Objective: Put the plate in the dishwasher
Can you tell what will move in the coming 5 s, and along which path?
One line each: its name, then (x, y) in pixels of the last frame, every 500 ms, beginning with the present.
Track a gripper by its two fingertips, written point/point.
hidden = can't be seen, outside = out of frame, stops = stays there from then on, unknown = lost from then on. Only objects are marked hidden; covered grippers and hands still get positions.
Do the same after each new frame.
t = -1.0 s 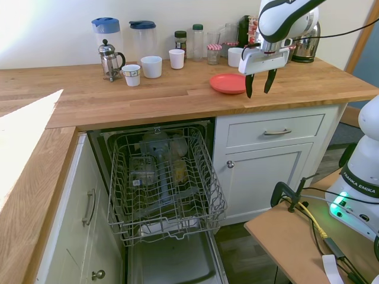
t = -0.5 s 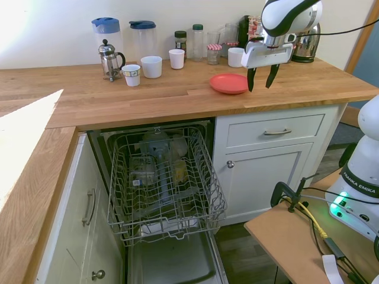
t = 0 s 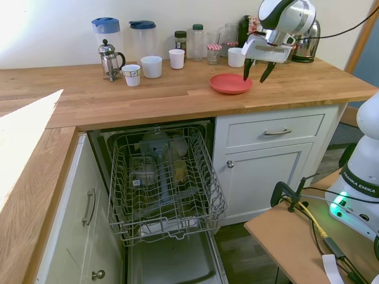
red plate: (231, 83) (231, 83) (231, 83) (230, 84) (225, 80) (217, 69) (201, 66) (182, 102) (166, 157) (160, 185) (160, 192)
gripper: (263, 79)/(247, 78) (261, 83)/(246, 80) (257, 85)/(245, 83) (253, 86)/(246, 84) (248, 84)/(247, 83) (239, 65)/(239, 65) (217, 49)/(217, 49) (197, 85)/(197, 85) (168, 130)/(168, 130) (145, 172)/(145, 172) (149, 168)/(149, 168)

